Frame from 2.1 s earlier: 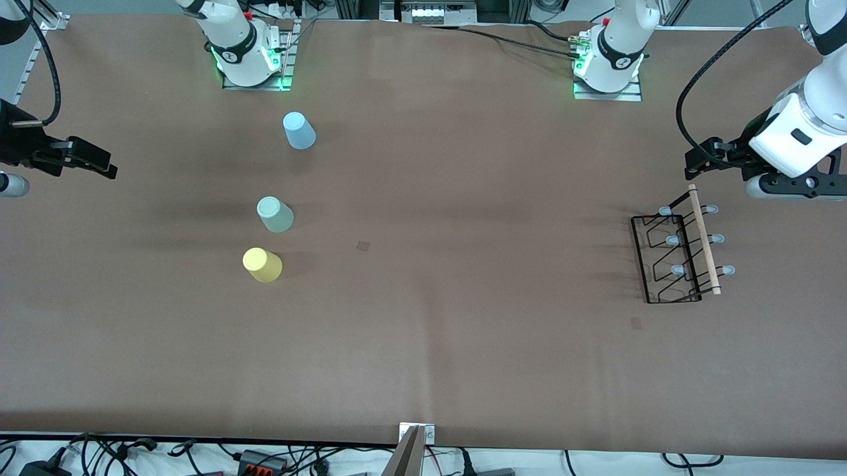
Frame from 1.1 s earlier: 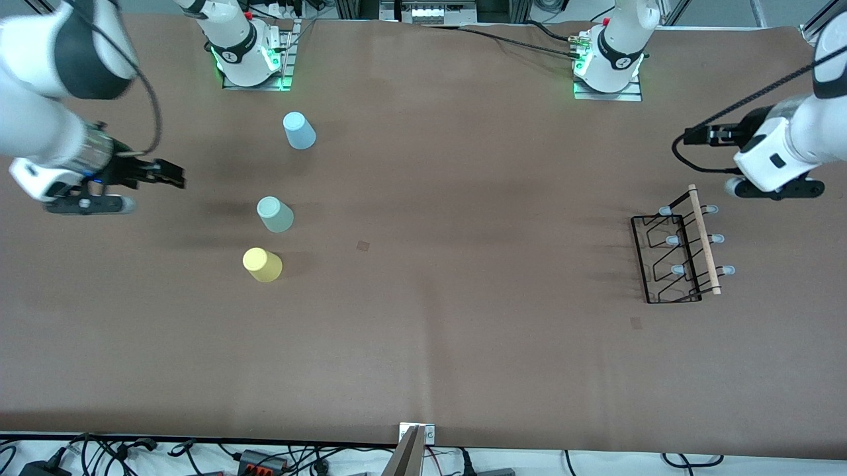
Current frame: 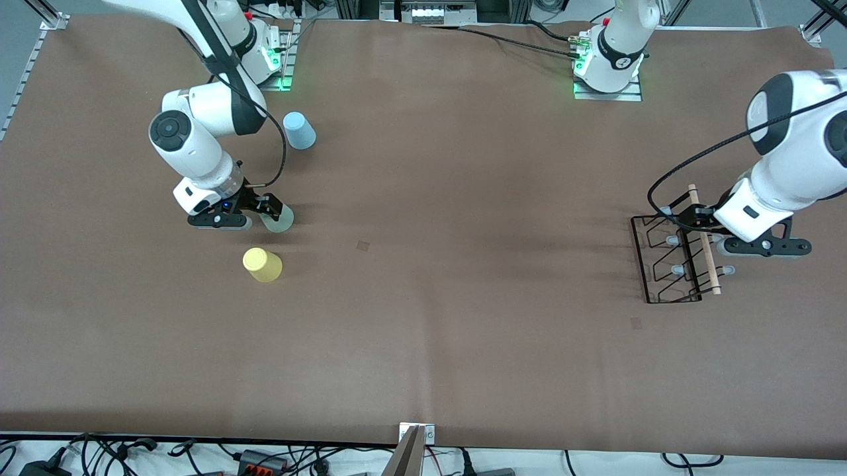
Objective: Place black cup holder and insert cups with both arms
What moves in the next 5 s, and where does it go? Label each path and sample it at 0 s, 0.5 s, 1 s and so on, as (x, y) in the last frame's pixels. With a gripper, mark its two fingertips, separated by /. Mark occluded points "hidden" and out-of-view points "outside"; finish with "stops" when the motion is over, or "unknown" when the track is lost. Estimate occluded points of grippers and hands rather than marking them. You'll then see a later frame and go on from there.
black wire cup holder with wooden handle: (679, 250) (679, 250) (679, 250) (679, 250) (675, 250) (630, 253) (585, 255) (517, 242) (464, 233) (460, 234) (457, 235)
pale green cup: (275, 214) (275, 214) (275, 214) (275, 214) (274, 213) (260, 199) (246, 185) (237, 177) stops
robot's left gripper: (686, 230)/(728, 231) (692, 233)/(721, 232) (692, 233)/(717, 232) (693, 234)/(706, 233) (696, 234)/(703, 233) (691, 239)/(698, 239) (629, 246)/(637, 246) (526, 215)/(533, 215) (465, 204)/(472, 204) (455, 208)/(462, 208) (452, 209)/(459, 210)
robot's right gripper: (241, 218)/(275, 219) (249, 216)/(283, 217) (252, 216)/(286, 216) (254, 215)/(286, 215) (260, 214)/(283, 214) (240, 201)/(265, 201) (218, 173)/(246, 173) stops

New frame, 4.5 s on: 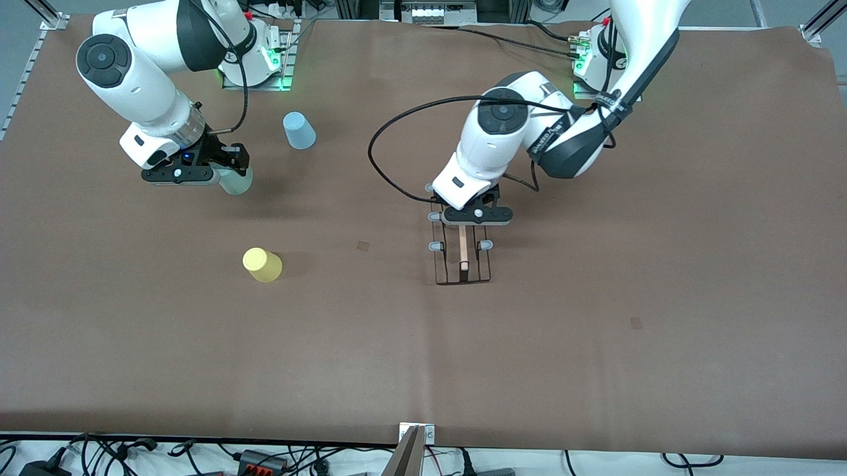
pale green cup: (233, 177) (233, 177) (233, 176) (233, 176) (232, 177) (256, 175) (349, 167) (409, 184) (417, 183) (420, 187) (421, 196)
robot's left gripper: (455, 208)/(462, 208) (453, 210)/(459, 210) (446, 209)/(452, 209) (441, 208)/(452, 208) (448, 205)/(481, 207) (514, 209)/(550, 221) (600, 230)/(640, 247) (664, 231)/(708, 248) (660, 232)/(702, 249) stops
robot's right gripper: (213, 173)/(241, 173) (213, 174)/(241, 173) (212, 174)/(240, 172) (213, 173)/(241, 172) (212, 174)/(240, 173) (235, 170)/(264, 172) (334, 157)/(360, 166) (392, 174)/(417, 184) (402, 174)/(427, 184) (404, 177)/(428, 187) (398, 177)/(432, 192)

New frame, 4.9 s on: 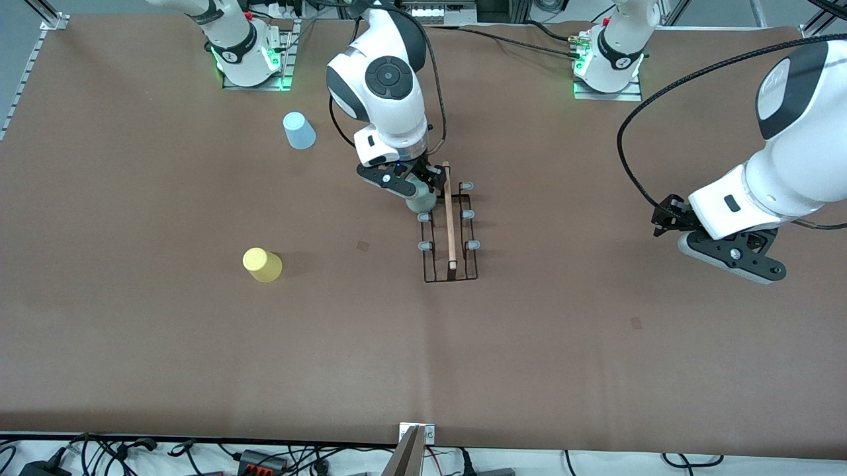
yellow cup: (262, 264) (262, 264) (262, 264) (262, 264) (262, 264) (262, 265) (263, 264) (265, 260) (356, 224) (400, 229) (418, 233)
robot's right gripper: (401, 177)/(431, 189) (331, 195)/(368, 209) (212, 232)/(250, 235) (222, 248)/(259, 247) (231, 260)/(267, 256) (238, 262)/(272, 258) (244, 264)/(268, 261) (245, 257)/(272, 254) (344, 212)/(371, 218) (392, 219)/(417, 226) (402, 223)/(428, 231)

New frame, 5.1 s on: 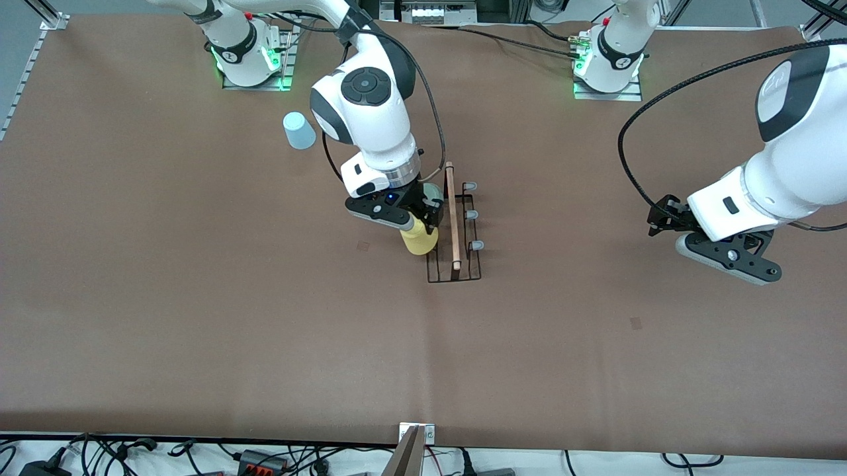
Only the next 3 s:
yellow cup: (420, 234) (430, 238) (433, 251) stops
robot's left gripper: (652, 232)/(693, 248) (652, 232)/(693, 248) (652, 232)/(693, 248) (650, 230)/(700, 248) (665, 205)/(718, 215) (695, 180)/(752, 187) (686, 165)/(743, 173)
robot's right gripper: (404, 224)/(429, 231) (415, 229)/(440, 235) (399, 231)/(436, 241) (219, 207)/(261, 223) (65, 152)/(116, 167) outside/(52, 159) (22, 166)/(74, 173)

